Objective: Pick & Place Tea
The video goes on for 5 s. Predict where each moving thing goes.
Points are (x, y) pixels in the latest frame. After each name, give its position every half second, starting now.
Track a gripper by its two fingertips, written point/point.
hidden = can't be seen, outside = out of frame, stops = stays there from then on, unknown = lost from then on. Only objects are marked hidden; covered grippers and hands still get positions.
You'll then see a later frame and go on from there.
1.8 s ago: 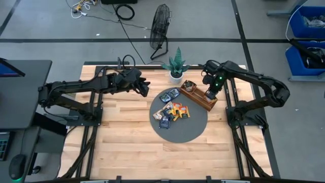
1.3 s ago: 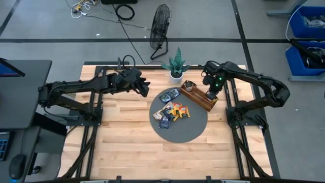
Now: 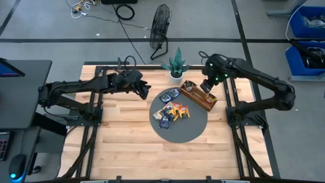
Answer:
beige tea packet: (159, 115) (159, 115) (159, 115) (159, 115) (159, 115) hidden hidden hidden hidden hidden (170, 87)
robot's left gripper: (147, 84)/(151, 87) (152, 95)/(154, 100) (155, 109)/(157, 113) (156, 111)/(158, 116) (156, 111)/(159, 118) (154, 112)/(157, 120) (155, 114)/(156, 119) (156, 116)/(156, 116) (159, 107)/(159, 108) (165, 102)/(165, 103) (171, 89)/(171, 90)
robot's right gripper: (201, 87)/(203, 84) (191, 99)/(192, 97) (188, 104)/(189, 101) (188, 105)/(189, 102) (188, 105)/(189, 102) (188, 105)/(190, 102) (188, 105)/(190, 102) (188, 105)/(190, 102) (185, 105)/(185, 102) (180, 99)/(181, 96) (176, 92)/(176, 88)

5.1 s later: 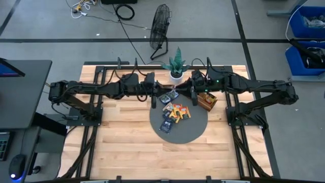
beige tea packet: (170, 87) (169, 89) (167, 90) (166, 91) (166, 91) (177, 89) (189, 88) stops
robot's left gripper: (171, 89)/(172, 90) (171, 91)/(171, 92) (170, 94)/(170, 94) (169, 95)/(169, 95) (169, 94)/(169, 95) (164, 91)/(165, 95) (162, 87)/(163, 90) stops
robot's right gripper: (175, 91)/(176, 87) (175, 90)/(176, 86) (171, 89)/(172, 84) (167, 93)/(167, 88) (168, 89)/(168, 89) (184, 75)/(184, 75) (190, 86)/(190, 86) (191, 86)/(191, 86) (190, 87)/(190, 87) stops

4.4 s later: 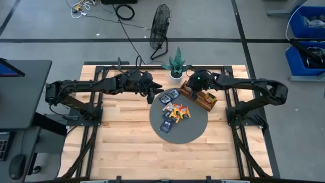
robot's left gripper: (162, 87)/(164, 90) (162, 86)/(163, 90) (162, 86)/(163, 90) (162, 87)/(163, 90) (157, 97)/(158, 100) (161, 104)/(164, 108) (164, 103)/(168, 107) (164, 104)/(168, 107) (165, 105)/(169, 107) stops
robot's right gripper: (189, 87)/(189, 87) (189, 87)/(189, 87) (188, 88)/(189, 87) (189, 85)/(191, 80) (194, 79)/(197, 75) (195, 83)/(198, 79) stops

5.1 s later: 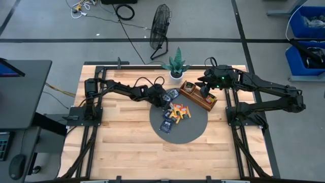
beige tea packet: (170, 107) (170, 108) (171, 104) (172, 85) (169, 62) (168, 61) (168, 61) (170, 58) (175, 58) (175, 67) (169, 81)
dark blue tea packet: (168, 115) (169, 116) (171, 117) (175, 117) stops
robot's left gripper: (167, 107)/(171, 109) (169, 107)/(169, 107) (171, 103)/(171, 103) (170, 80)/(170, 80) (164, 61)/(164, 61) (163, 60)/(163, 60) (163, 60)/(163, 60) (163, 60)/(163, 60) (166, 65)/(167, 67) (159, 76)/(160, 80) (160, 85)/(160, 90)
robot's right gripper: (195, 83)/(197, 79) (195, 83)/(197, 79) (195, 83)/(198, 79) (191, 82)/(194, 79) (178, 75)/(179, 72) (169, 69)/(168, 65) (170, 64)/(170, 63) (170, 64)/(170, 63) (178, 57)/(178, 57) (180, 78)/(180, 78) (170, 95)/(170, 95)

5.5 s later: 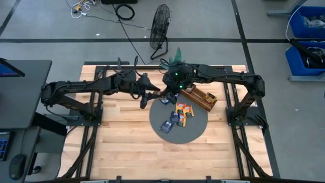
beige tea packet: (162, 94) (162, 94) (161, 95) (162, 89) (163, 80) (163, 75) (165, 74) (173, 71) (181, 68) (187, 83) (188, 87)
robot's left gripper: (160, 90)/(161, 96) (160, 89)/(162, 96) (160, 93)/(160, 94) (160, 92)/(160, 92) (162, 76)/(162, 76) (161, 73)/(161, 74) (161, 71)/(161, 72) (157, 68)/(158, 71) (147, 70)/(148, 73) (149, 76)/(149, 78) (149, 77)/(149, 79)
robot's right gripper: (162, 95)/(162, 95) (162, 97)/(162, 97) (163, 97)/(163, 97) (166, 95)/(167, 91) (169, 77)/(170, 71) (167, 76)/(168, 71) (164, 75)/(164, 75) (166, 71)/(166, 71) (185, 67)/(185, 67) (191, 82)/(191, 82) (189, 87)/(189, 87)

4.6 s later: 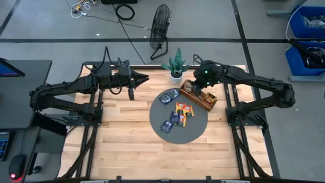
robot's left gripper: (149, 76)/(149, 78) (149, 78)/(149, 80) (148, 78)/(149, 80) (148, 78)/(149, 80) (148, 78)/(149, 80) (148, 78)/(149, 80) (148, 80)/(148, 82) (153, 87)/(155, 93) (156, 94)/(162, 96) (157, 98)/(162, 99) (159, 99)/(165, 99)
robot's right gripper: (191, 85)/(191, 85) (189, 87)/(189, 87) (190, 86)/(190, 86) (189, 87)/(189, 87) (189, 89)/(189, 89) (188, 90)/(190, 89) (194, 84)/(197, 81) (201, 92)/(202, 90) (193, 100)/(195, 98) stops

